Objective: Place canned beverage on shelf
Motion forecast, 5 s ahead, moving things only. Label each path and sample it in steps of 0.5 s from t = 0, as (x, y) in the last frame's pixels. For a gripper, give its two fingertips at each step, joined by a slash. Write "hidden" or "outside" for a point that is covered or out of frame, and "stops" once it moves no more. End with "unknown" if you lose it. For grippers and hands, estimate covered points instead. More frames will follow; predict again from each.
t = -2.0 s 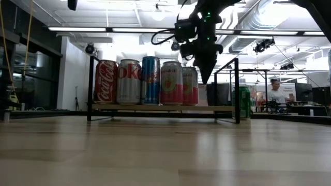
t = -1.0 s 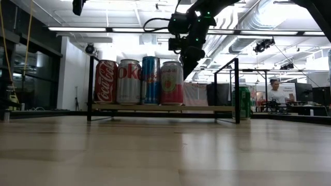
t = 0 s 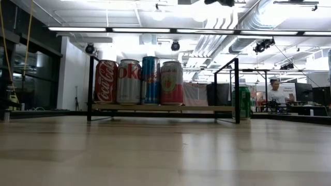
green Sprite can: (242, 103) (242, 103) (242, 103) (242, 103) (242, 103) (242, 103) (242, 103) (244, 103) (245, 103) (247, 59) hidden
robot's right gripper: (205, 7)/(205, 7) outside outside outside outside (205, 18)/(215, 29) (231, 71)/(250, 77) (230, 89)/(249, 94) (235, 94)/(251, 96) (245, 60)/(258, 61) outside

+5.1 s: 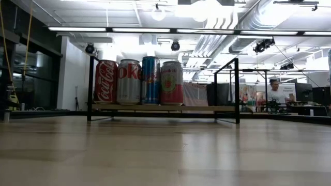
robot's left gripper: outside outside outside outside outside outside outside outside outside outside (127, 31)/(123, 29)
robot's right gripper: outside outside outside outside outside outside outside outside outside outside/(197, 1) outside/(212, 4)

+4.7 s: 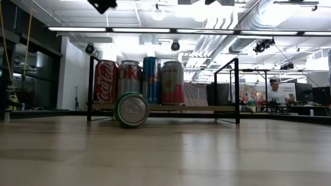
green Sprite can: (131, 110) (137, 110) (139, 110) (143, 110) (132, 66) hidden hidden hidden (168, 1) (189, 12) (204, 49)
robot's left gripper: outside (133, 46)/(123, 45) (145, 83)/(127, 89) (147, 105)/(129, 112) (133, 71)/(125, 69) outside outside outside outside outside outside
robot's right gripper: outside/(207, 6) outside/(214, 4) outside/(214, 4) outside outside outside outside outside outside outside (200, 38)/(192, 46)

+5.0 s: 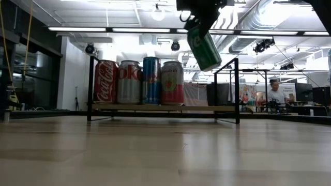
green Sprite can: (204, 49) (212, 43) (213, 32) (235, 15) (217, 42) (205, 63) (203, 75) (203, 84) stops
robot's right gripper: (200, 38)/(192, 46) (211, 34)/(199, 40) (214, 22)/(200, 31) outside/(220, 10) (218, 25)/(204, 31) (204, 60)/(193, 62) (199, 74)/(189, 76) (198, 74)/(187, 76) (192, 57)/(183, 61) (188, 28)/(198, 41) (195, 40)/(208, 52)

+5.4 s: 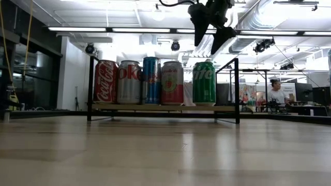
green Sprite can: (204, 84) (204, 84) (204, 84) (201, 84) (198, 84) (195, 84) stops
robot's right gripper: (197, 47)/(212, 55) (196, 61)/(210, 66) (196, 69)/(210, 71) (199, 69)/(209, 71) (193, 68)/(198, 70) (194, 68)/(195, 70) stops

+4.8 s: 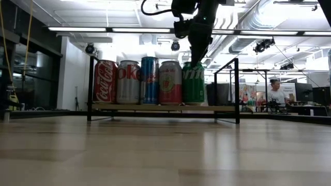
robot's right gripper: (193, 67)/(193, 70) (195, 66)/(195, 70) (211, 55)/(207, 60) (212, 18)/(211, 31) outside/(205, 1) outside outside outside outside outside/(305, 6) outside/(322, 48)

